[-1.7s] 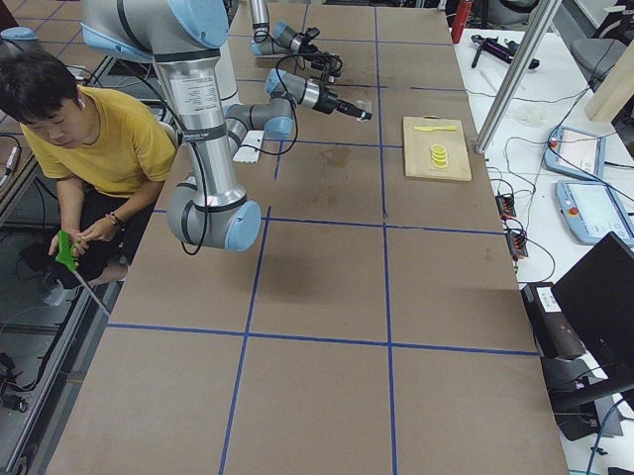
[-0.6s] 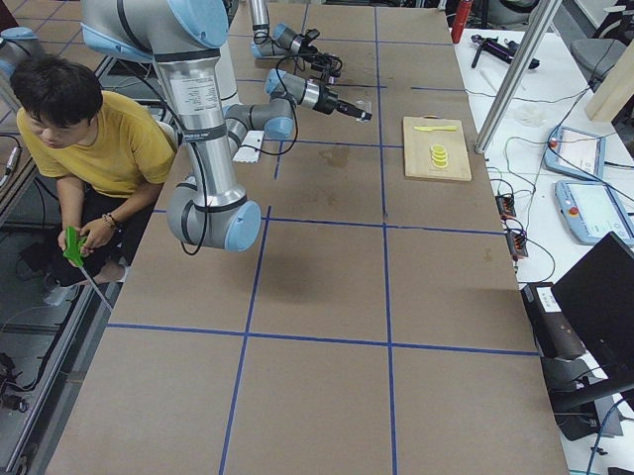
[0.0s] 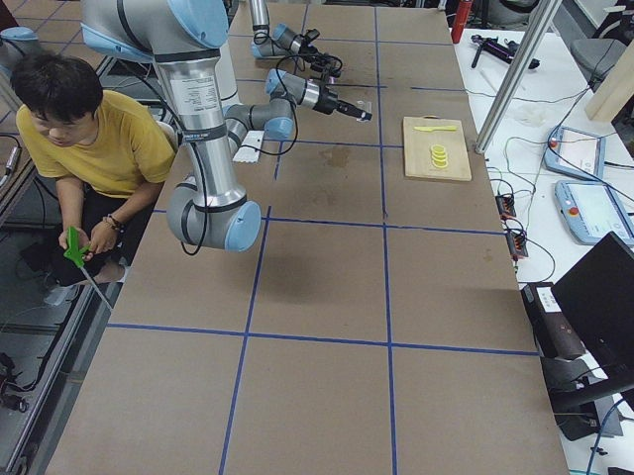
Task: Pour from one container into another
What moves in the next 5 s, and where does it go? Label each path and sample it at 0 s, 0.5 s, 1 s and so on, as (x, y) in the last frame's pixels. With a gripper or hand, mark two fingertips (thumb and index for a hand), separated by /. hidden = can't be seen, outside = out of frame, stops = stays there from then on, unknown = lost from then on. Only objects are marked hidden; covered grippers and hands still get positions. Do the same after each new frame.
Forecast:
hand on the right: (89, 245)/(85, 258) (88, 245)/(85, 258) (87, 244)/(85, 257) (86, 243)/(86, 256) (86, 242)/(87, 254) (86, 241)/(88, 252) (85, 233)/(84, 245) (85, 229)/(84, 242) stops
robot's left gripper: (336, 72)/(333, 75) (337, 70)/(330, 76) (338, 64)/(328, 72) (339, 55)/(330, 61) (344, 44)/(333, 51) (361, 32)/(348, 41) (386, 21)/(372, 33) (391, 15)/(379, 28) (388, 5)/(381, 18) outside/(368, 4) outside/(355, 1)

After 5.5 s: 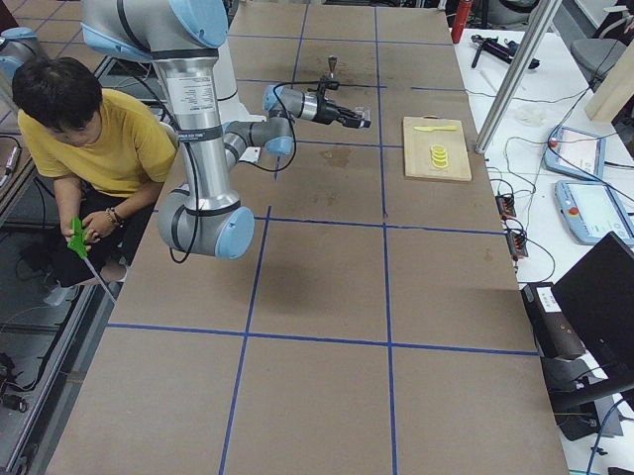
small clear glass cup: (363, 117) (356, 150) (348, 175) (339, 195) (331, 207) (325, 214) (324, 217) (323, 218) stops
hand on the left: (79, 236)/(72, 244) (80, 237)/(73, 246) (81, 237)/(73, 246) (81, 237)/(73, 246) (81, 237)/(72, 246) (80, 237)/(72, 246) (81, 238)/(72, 247) (86, 236)/(78, 246) (96, 230)/(89, 242) (106, 225)/(99, 239) (109, 222)/(103, 237)
hand on the right: (80, 226)/(83, 241) (81, 224)/(86, 243) (78, 222)/(87, 243) (72, 221)/(86, 243) (70, 221)/(85, 243) (69, 222)/(85, 243) (69, 223)/(85, 243) (74, 223)/(88, 241) (86, 221)/(96, 237) (97, 219)/(104, 232) outside
robot's right gripper: (365, 121)/(370, 125) (360, 154)/(364, 161) (357, 174)/(359, 183) (344, 195)/(345, 205) (335, 208)/(336, 218) (330, 213)/(331, 223) (329, 216)/(330, 226) (329, 217)/(330, 227) (327, 212)/(328, 229) (326, 210)/(328, 230) (326, 204)/(329, 224)

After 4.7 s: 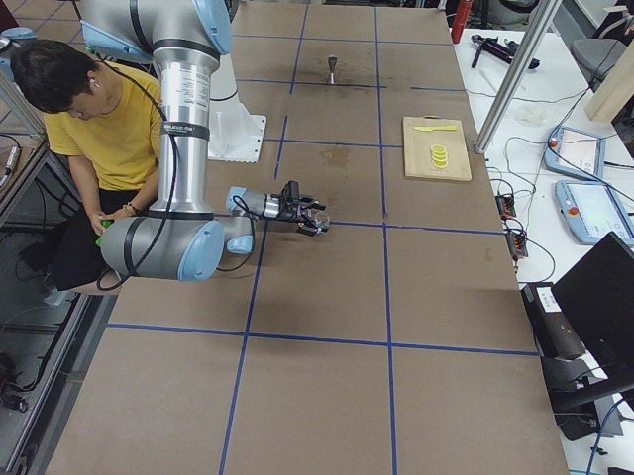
robot's right gripper: (326, 208)/(329, 228) (326, 201)/(330, 221) (339, 197)/(344, 218) (367, 224)/(374, 247) (378, 261)/(388, 290) (364, 289)/(369, 323) (325, 308)/(321, 344) (313, 314)/(308, 350) (307, 320)/(302, 357) (312, 319)/(309, 355) (315, 314)/(314, 349)

